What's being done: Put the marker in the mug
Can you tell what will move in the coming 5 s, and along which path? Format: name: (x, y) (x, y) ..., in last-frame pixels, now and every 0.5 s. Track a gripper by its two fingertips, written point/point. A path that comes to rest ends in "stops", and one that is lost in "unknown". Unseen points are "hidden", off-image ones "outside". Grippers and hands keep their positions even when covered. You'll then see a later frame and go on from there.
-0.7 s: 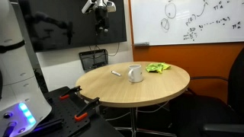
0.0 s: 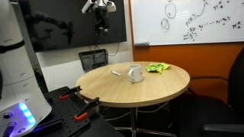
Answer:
gripper: (106, 37)/(99, 39) (106, 37)/(99, 39) (109, 42)/(99, 43) (114, 49)/(104, 51) (115, 52)/(106, 54) (111, 54)/(102, 56) (113, 57)/(104, 58) (115, 65)/(107, 67) (116, 68)/(108, 70) (116, 71)/(111, 72) (115, 71)/(113, 72)

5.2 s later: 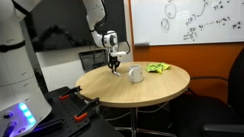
white marker with black cap: (116, 73) (122, 67) (125, 63) (127, 59) (129, 56) (131, 56) (131, 56) (130, 56) (130, 57) (132, 61) (135, 66)
gripper: (115, 71)/(113, 72) (120, 64)/(117, 65) (124, 57)/(122, 57) (126, 50)/(123, 51) (129, 48)/(126, 49) (131, 48)/(128, 49) (131, 48)/(128, 49) (129, 47)/(127, 48) (130, 51)/(127, 51) (132, 54)/(129, 55) (138, 54)/(127, 57)

